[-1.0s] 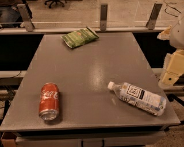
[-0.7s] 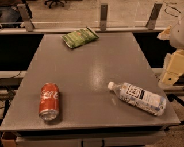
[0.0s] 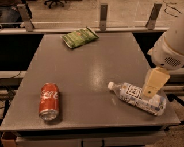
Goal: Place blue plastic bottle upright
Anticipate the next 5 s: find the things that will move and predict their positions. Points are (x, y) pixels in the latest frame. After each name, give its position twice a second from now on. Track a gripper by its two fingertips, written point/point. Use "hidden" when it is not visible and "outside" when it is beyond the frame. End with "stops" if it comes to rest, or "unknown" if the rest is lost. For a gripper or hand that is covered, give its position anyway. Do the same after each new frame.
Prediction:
clear plastic bottle with blue and white label: (139, 98) (139, 98) (139, 98) (139, 99) (139, 99) (130, 88) (120, 76) (114, 65) (112, 56) (116, 56) (119, 57)
robot gripper: (144, 99)/(148, 53) (130, 106)/(140, 68) (120, 111)/(131, 78) (119, 104)/(127, 84) (119, 101)/(126, 84) (111, 91)/(117, 75) (103, 79)/(109, 63) (99, 66)/(106, 51) (99, 55)/(107, 42) (105, 53)/(111, 43) (112, 54)/(116, 44)

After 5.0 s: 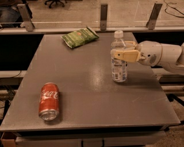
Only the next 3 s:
clear plastic bottle with blue and white label: (119, 57) (122, 59) (124, 62) (124, 65) stops
robot gripper: (112, 54)/(116, 44) (116, 57)/(118, 45) (119, 62)/(118, 49) (124, 73)/(119, 50) (133, 86)/(123, 45) (151, 80)/(142, 37) (170, 74)/(162, 29)

